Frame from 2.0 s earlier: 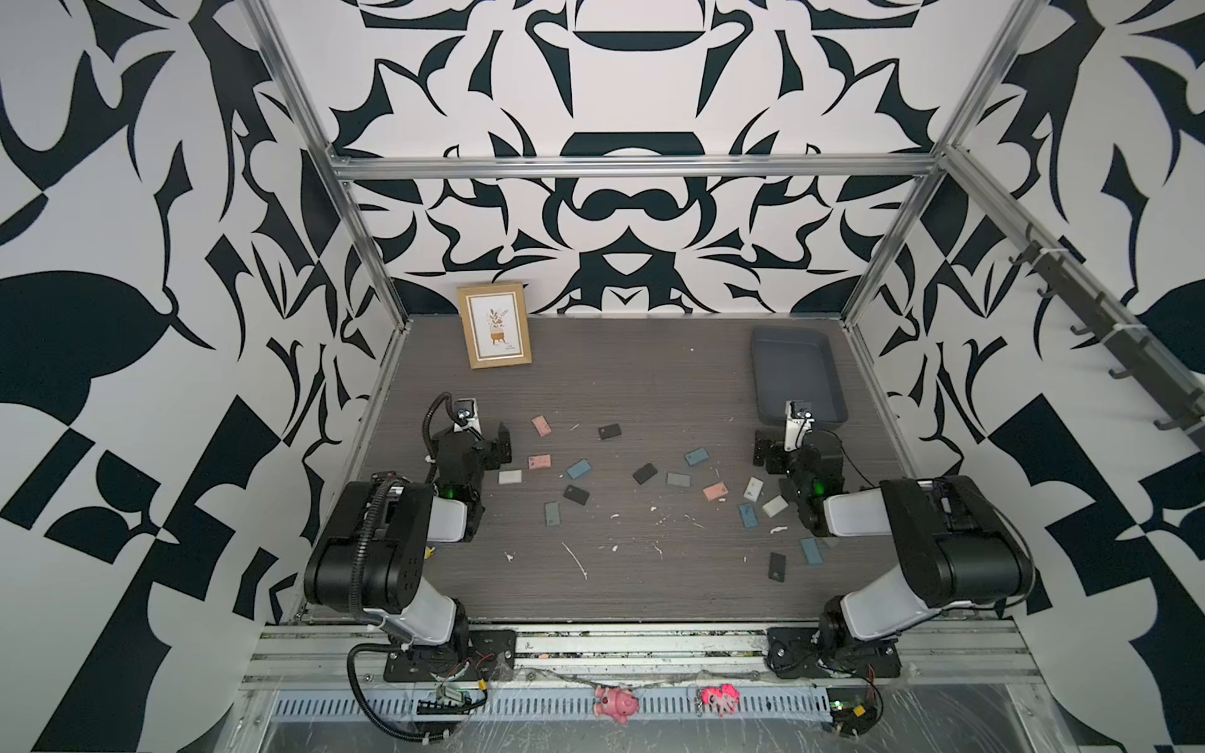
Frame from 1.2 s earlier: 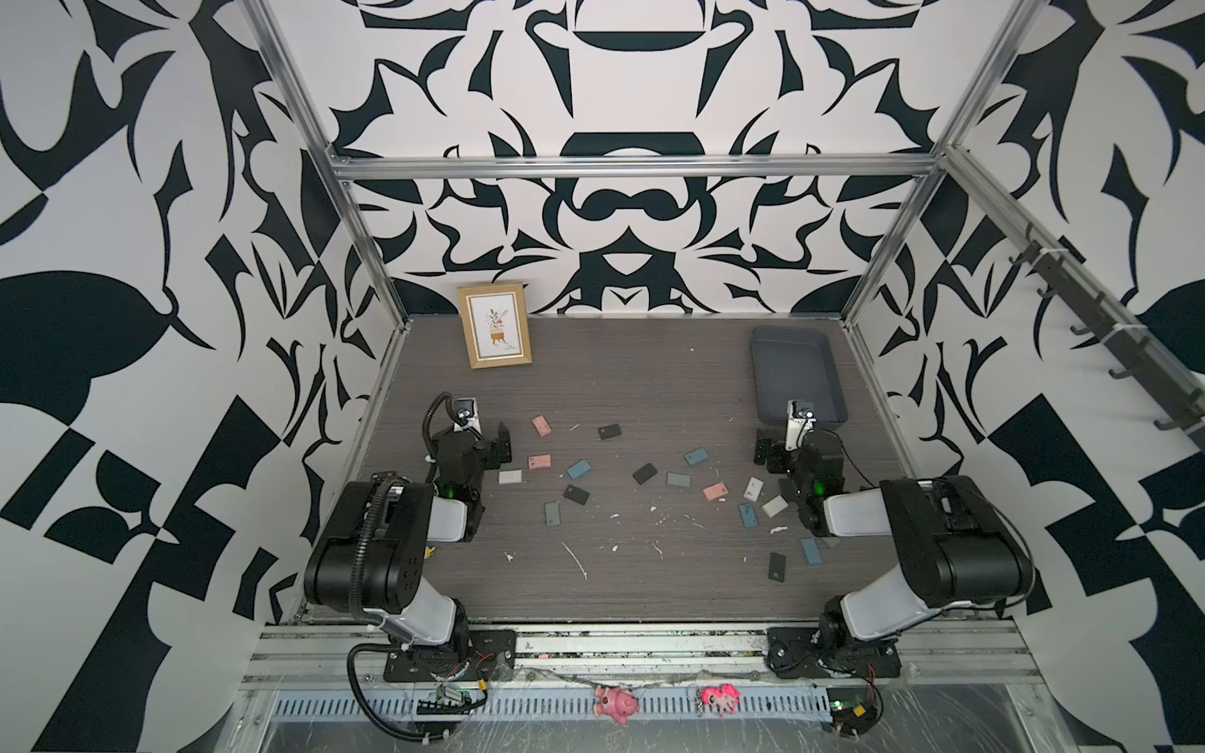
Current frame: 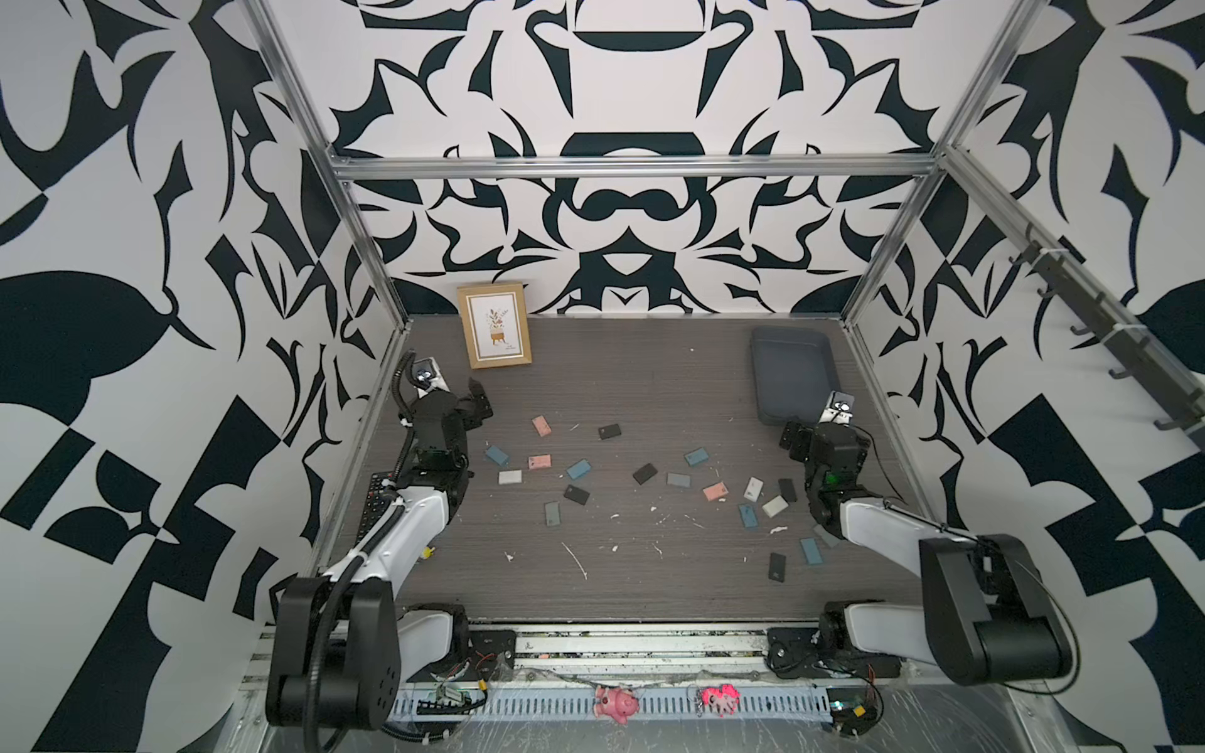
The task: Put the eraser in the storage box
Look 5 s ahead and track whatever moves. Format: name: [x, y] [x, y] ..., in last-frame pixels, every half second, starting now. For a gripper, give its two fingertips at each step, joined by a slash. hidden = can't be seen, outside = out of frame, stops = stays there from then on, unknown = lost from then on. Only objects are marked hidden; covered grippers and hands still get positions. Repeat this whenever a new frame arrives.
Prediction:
dark grey storage box: [795, 375] [793, 376] [793, 376] [793, 376] [793, 376] [793, 376] [789, 374] [763, 372] [723, 379] [696, 388] [692, 397]
robot's left gripper: [422, 397]/[472, 381] [492, 415]/[534, 393] [583, 412]/[625, 401] [601, 417]/[644, 409] [604, 417]/[645, 409] [605, 418]/[646, 409] [605, 417]/[646, 409] [600, 420]/[641, 411] [589, 431]/[632, 422] stops
robot's right gripper: [796, 418]/[846, 433] [814, 388]/[863, 412] [797, 420]/[833, 454] [794, 424]/[819, 462] [792, 423]/[813, 460] [795, 412]/[812, 448] [791, 417]/[801, 436] [794, 415]/[800, 421] [773, 409]/[776, 410] [744, 401]/[746, 401] [747, 412]/[748, 412]

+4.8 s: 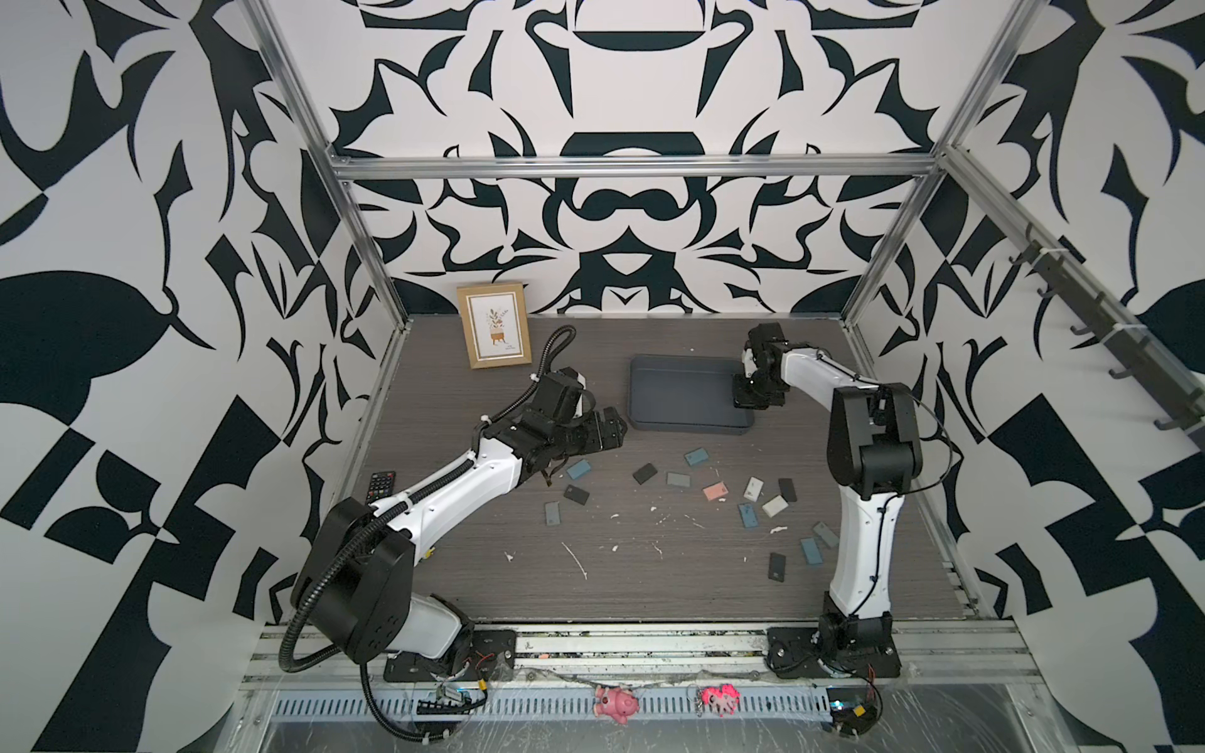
white eraser: [753, 489] [753, 489] [753, 489] [753, 489] [753, 489] [753, 489] [753, 489] [741, 483] [729, 478] stops
white eraser: [774, 506] [774, 506] [774, 506] [774, 506] [773, 506] [770, 505] [766, 505] [757, 500] stops
robot's left gripper: [583, 437]/[626, 427] [584, 438]/[626, 428] [587, 440]/[628, 429] [609, 448]/[650, 440] [618, 445]/[659, 439] [619, 447]/[660, 441] [620, 449]/[660, 442] [620, 448]/[660, 442] [622, 452]/[664, 446] [628, 455]/[671, 451] [637, 456]/[680, 453]
robot's right gripper: [744, 405]/[745, 405] [748, 413]/[750, 413] [743, 405]/[768, 407] [784, 426]/[827, 442] [806, 501]/[848, 529] [798, 510]/[835, 547] [776, 501]/[813, 538] [737, 475]/[772, 508] [718, 449]/[750, 481] [726, 465]/[767, 486] [733, 472]/[772, 483]

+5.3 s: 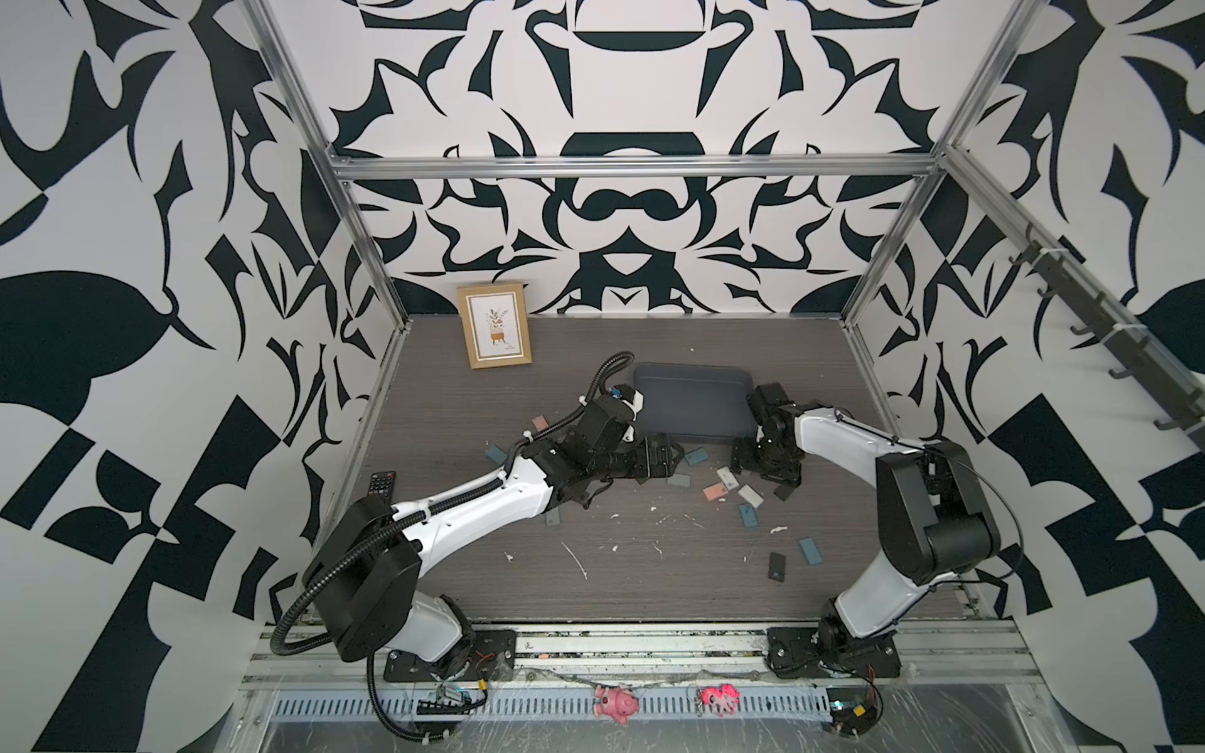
robot's left gripper: [639, 456]/[683, 454] [642, 458]/[687, 456] [643, 458]/[687, 456] [643, 458]/[687, 456] [645, 454]/[689, 452] [645, 453]/[690, 451] [645, 452]/[690, 450] [643, 449]/[688, 448] [632, 427]/[675, 419] [628, 424]/[669, 416] [626, 424]/[666, 415]
robot's right gripper: [737, 471]/[776, 481] [742, 478]/[780, 486] [737, 479]/[773, 484] [735, 475]/[771, 477] [728, 464]/[755, 465] [726, 462]/[742, 463] [731, 463]/[743, 464] [743, 463]/[755, 465] [732, 393]/[742, 394] stops

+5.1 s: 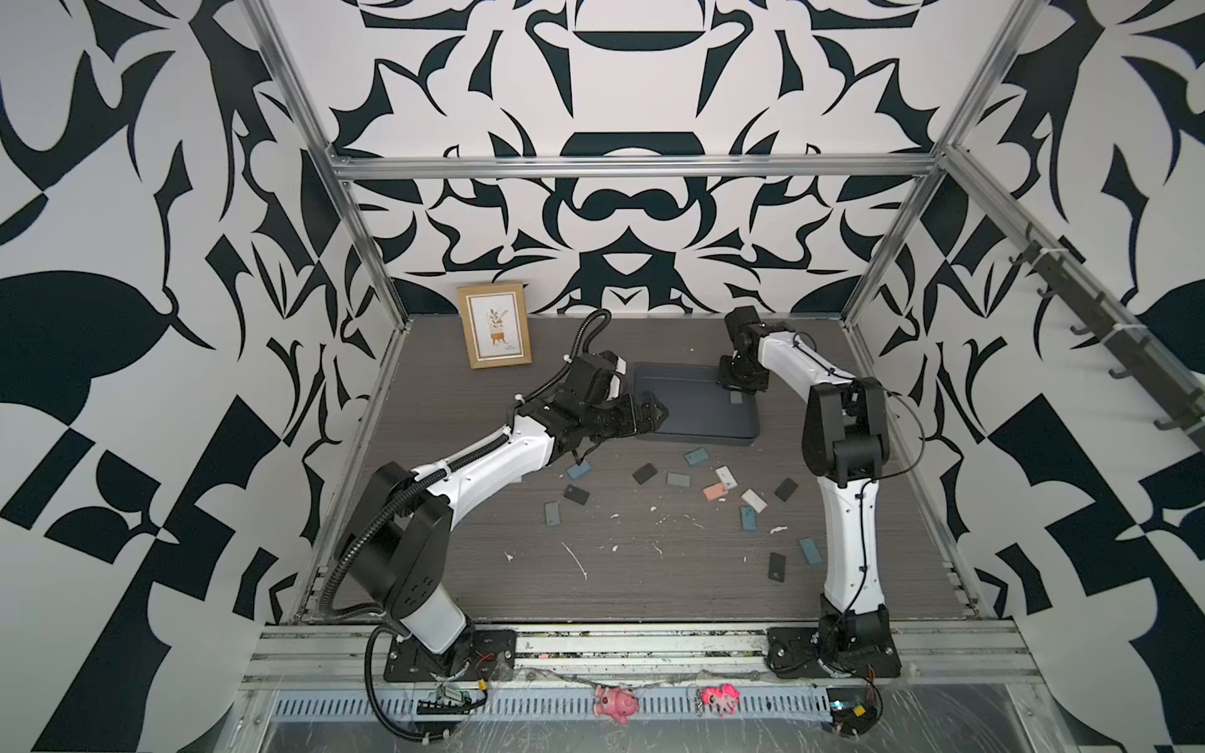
blue eraser: [811, 552] [811, 552] [811, 552] [811, 552] [811, 552] [811, 552] hidden hidden [783, 506] [783, 506] hidden
robot's left gripper: [626, 423]/[667, 413] [626, 423]/[667, 413] [626, 423]/[667, 413] [624, 423]/[666, 415] [638, 434]/[681, 430] [649, 443]/[691, 439] stops
robot's right gripper: [730, 387]/[740, 389] [730, 382]/[745, 385] [727, 378]/[746, 380] [732, 366]/[772, 373] [768, 447]/[817, 465] [793, 501]/[839, 535] [778, 528]/[820, 567] [765, 519]/[805, 558] [750, 486]/[789, 519] [770, 482]/[807, 517] [764, 506]/[804, 543]

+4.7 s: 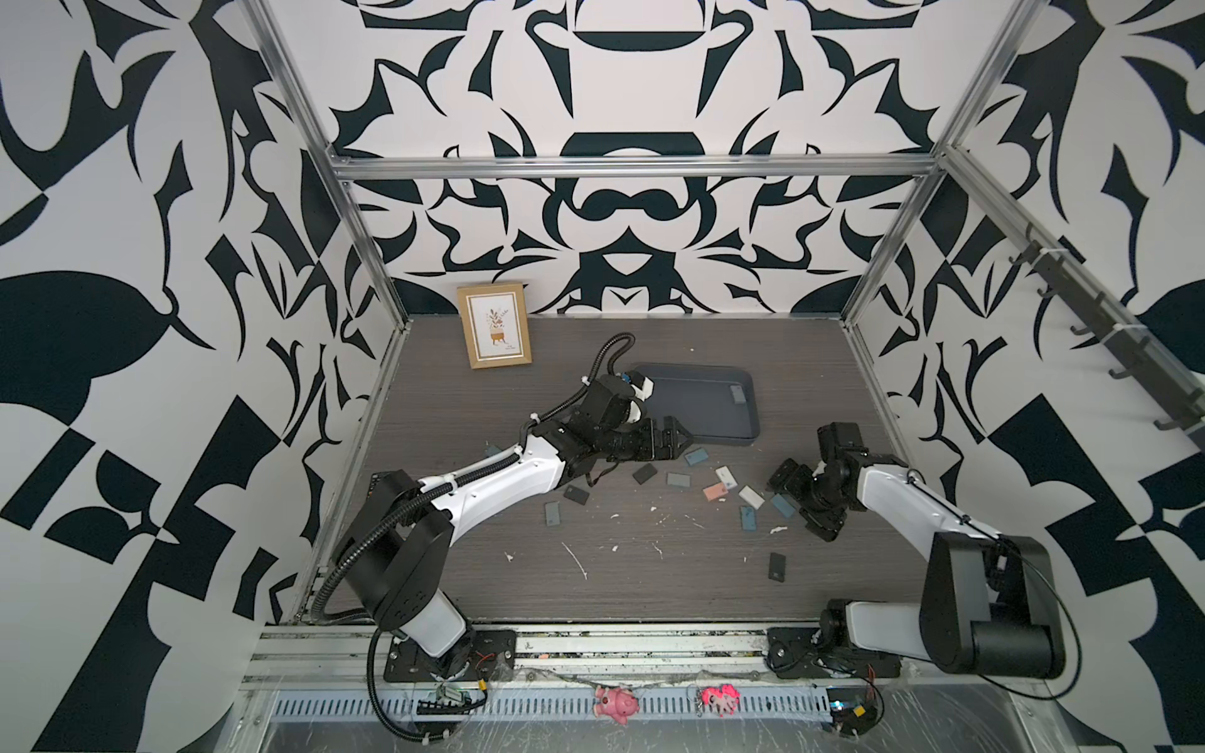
black eraser: [776, 567] [776, 567] [773, 564] [762, 553] [761, 552] [761, 552] [761, 552] [732, 546] [701, 538] hidden hidden
robot's left gripper: [653, 444]/[693, 440] [653, 444]/[693, 440] [653, 444]/[693, 439] [621, 436]/[658, 425] [612, 432]/[649, 420] [616, 435]/[652, 423] [616, 436]/[653, 423] [614, 436]/[651, 423] [587, 431]/[624, 417] [613, 463]/[654, 455] [663, 519]/[715, 522]
robot's right gripper: [768, 489]/[805, 525] [758, 518]/[800, 555] [742, 542]/[786, 576] [684, 513]/[728, 541] [698, 486]/[741, 514] [748, 533]/[794, 565] [734, 537]/[781, 567] [683, 514]/[727, 540] [626, 479]/[666, 504] [731, 427]/[768, 459] [759, 414]/[799, 442]

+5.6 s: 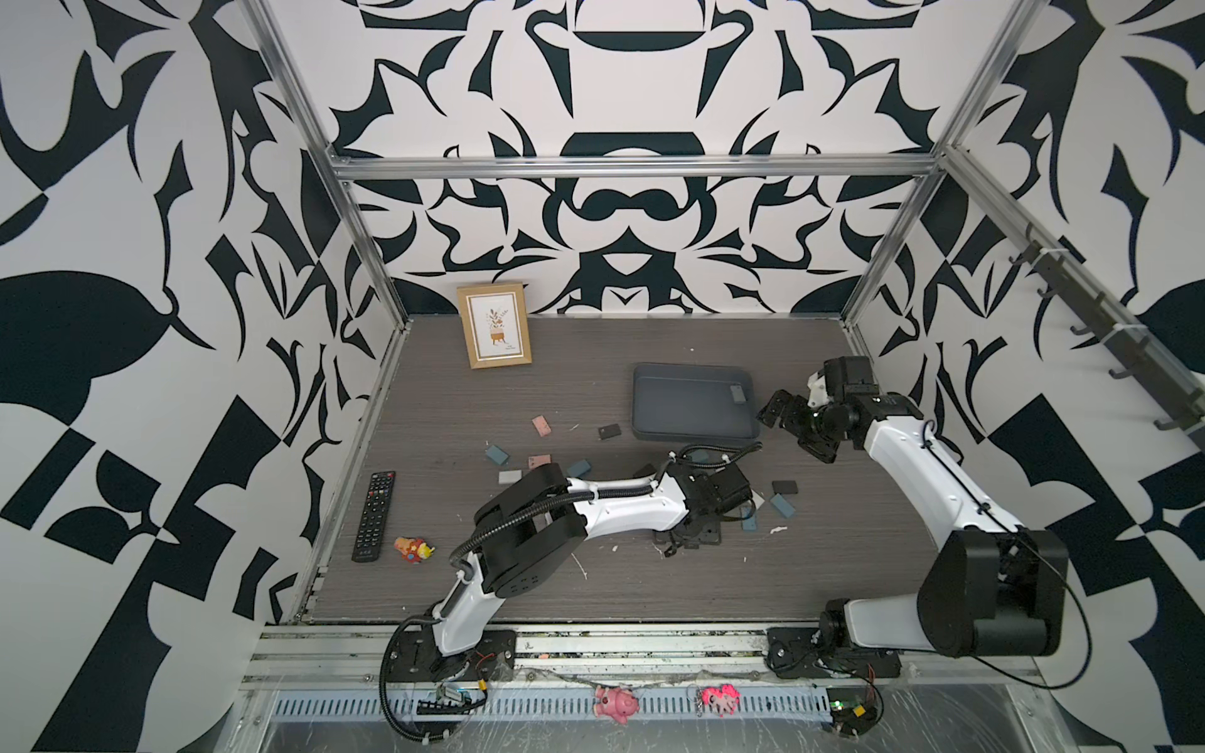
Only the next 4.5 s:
robot's left gripper: [668, 532]/[705, 532] [677, 535]/[700, 535] [684, 538]/[700, 541] [686, 527]/[698, 530] [707, 423]/[719, 424] [697, 391]/[707, 390] [710, 387]/[720, 385] [716, 390]/[725, 388] stops

